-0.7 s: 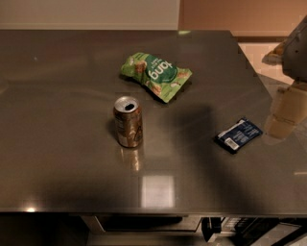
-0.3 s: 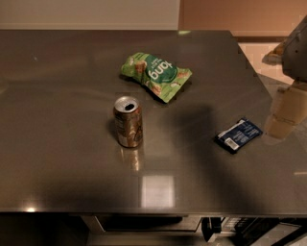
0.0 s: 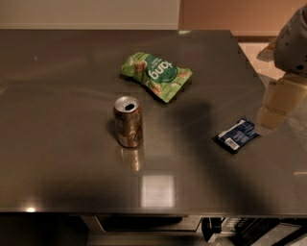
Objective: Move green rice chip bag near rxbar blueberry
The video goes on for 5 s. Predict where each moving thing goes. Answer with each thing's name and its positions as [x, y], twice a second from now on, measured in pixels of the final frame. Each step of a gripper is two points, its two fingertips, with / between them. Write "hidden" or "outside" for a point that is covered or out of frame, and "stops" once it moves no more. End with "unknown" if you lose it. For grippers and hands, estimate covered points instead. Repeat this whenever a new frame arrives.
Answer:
green rice chip bag: [156, 75] [156, 75] [156, 75] [156, 75] [156, 75] [156, 75] [156, 75] [155, 76] [161, 79] [175, 81] [192, 84]
robot gripper: [261, 132]/[259, 57] [232, 110]/[236, 49] [204, 96]/[212, 47] [181, 88]/[192, 49] [166, 84]/[178, 51] [156, 87]/[169, 58] [152, 90]/[165, 63] [155, 87]/[160, 75] [165, 83]/[167, 78] [178, 81]/[181, 76] [195, 82]/[197, 77]

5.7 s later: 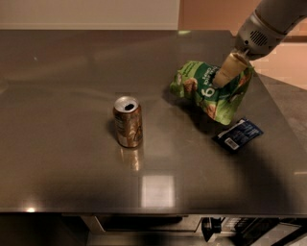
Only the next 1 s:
green rice chip bag: [213, 90] [219, 93] [225, 97]
robot gripper: [216, 86]/[218, 81] [222, 89]/[224, 84] [227, 92]/[229, 86]

